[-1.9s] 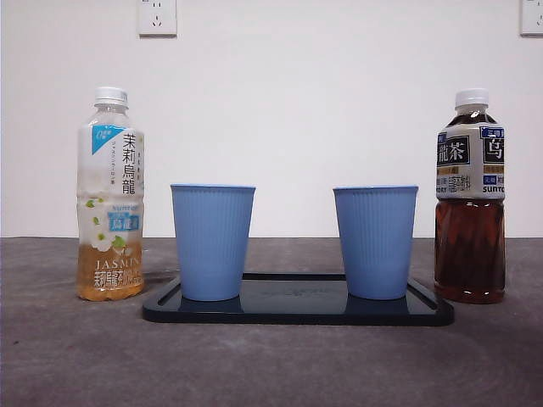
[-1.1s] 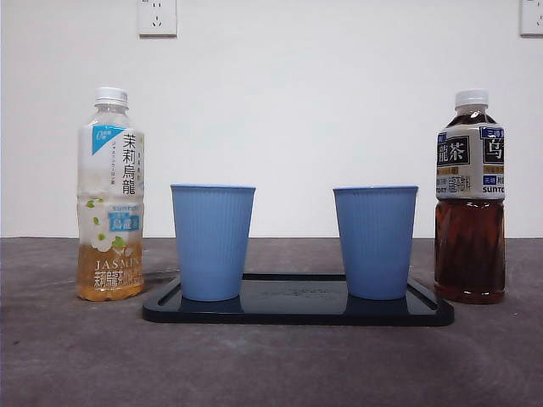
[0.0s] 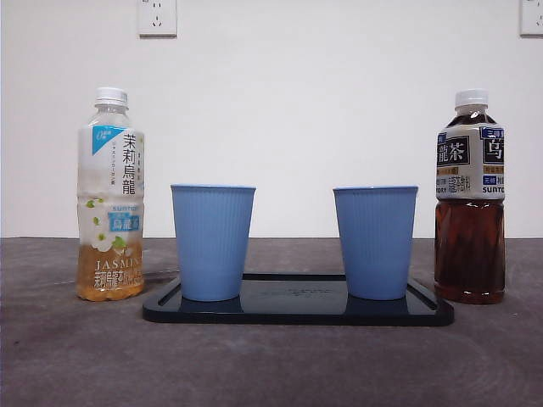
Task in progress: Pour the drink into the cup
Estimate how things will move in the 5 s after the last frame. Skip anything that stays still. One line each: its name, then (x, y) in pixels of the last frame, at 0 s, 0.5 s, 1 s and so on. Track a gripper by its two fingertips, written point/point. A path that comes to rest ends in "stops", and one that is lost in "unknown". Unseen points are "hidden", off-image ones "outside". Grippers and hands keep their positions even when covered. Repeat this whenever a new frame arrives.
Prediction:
dark oolong tea bottle: (470, 198) (470, 198) (470, 198) (470, 198) (470, 198) (476, 198) (503, 160) (517, 74) (507, 112) (507, 121) (497, 129)
right gripper: outside outside (490, 149)/(541, 171) (450, 186)/(517, 205) (434, 198)/(500, 213) (440, 197)/(482, 208) (469, 163)/(509, 169) (511, 93)/(538, 97) (518, 146)/(541, 143) (525, 154)/(541, 149) (511, 161)/(537, 156)

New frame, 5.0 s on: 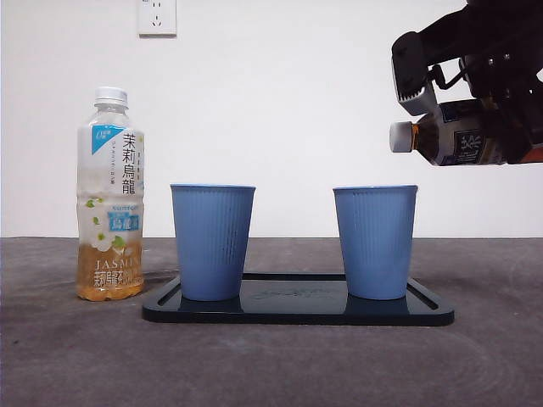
dark oolong tea bottle: (497, 131) (493, 99) (489, 128) (466, 171) (454, 197) (463, 199) (469, 198) stops
left gripper: outside outside outside outside outside outside outside (48, 70)/(0, 98) (111, 173)/(41, 194) (145, 212)/(74, 226) (140, 215)/(96, 224)
right gripper: (513, 163)/(539, 158) (464, 108)/(501, 113) (453, 135)/(496, 131) (433, 175)/(475, 173) (421, 200)/(464, 199) (422, 205)/(479, 204) (453, 191)/(520, 166) (501, 88)/(541, 71) outside outside outside

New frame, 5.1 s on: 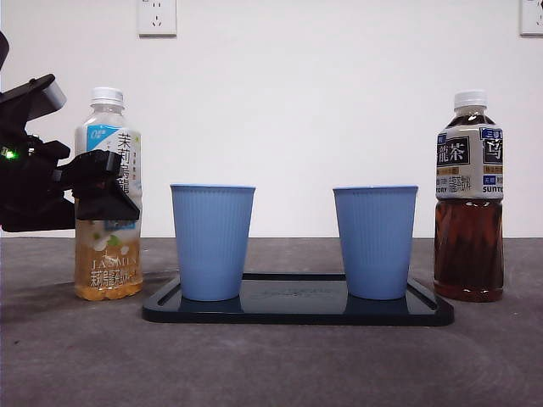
jasmine tea bottle: (108, 197) (92, 165) (59, 82) (74, 111) (79, 123) (82, 131) (95, 58) (87, 20) (111, 147) (117, 192) (119, 197)
left gripper: (138, 215)/(98, 224) (116, 187)/(75, 188) (56, 111)/(28, 113) (59, 139)/(32, 138) (59, 151)/(33, 148) (61, 157)/(35, 153) (102, 83)/(67, 82) (117, 33)/(78, 42) (137, 166)/(100, 175) (144, 211)/(106, 218) (152, 218)/(100, 227)

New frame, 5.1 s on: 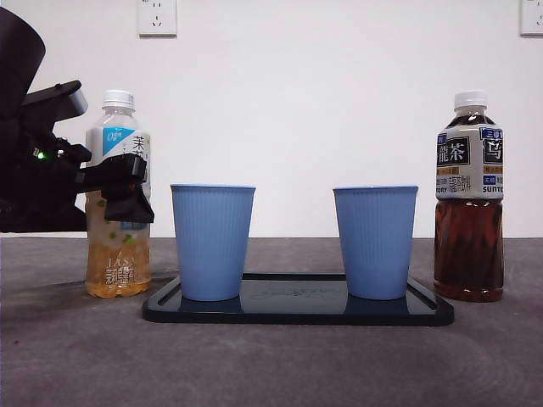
left gripper: (153, 219)/(99, 228) (138, 204)/(60, 216) (73, 101)/(17, 121) (20, 83)/(0, 105) (9, 85)/(0, 108) outside outside outside outside outside outside

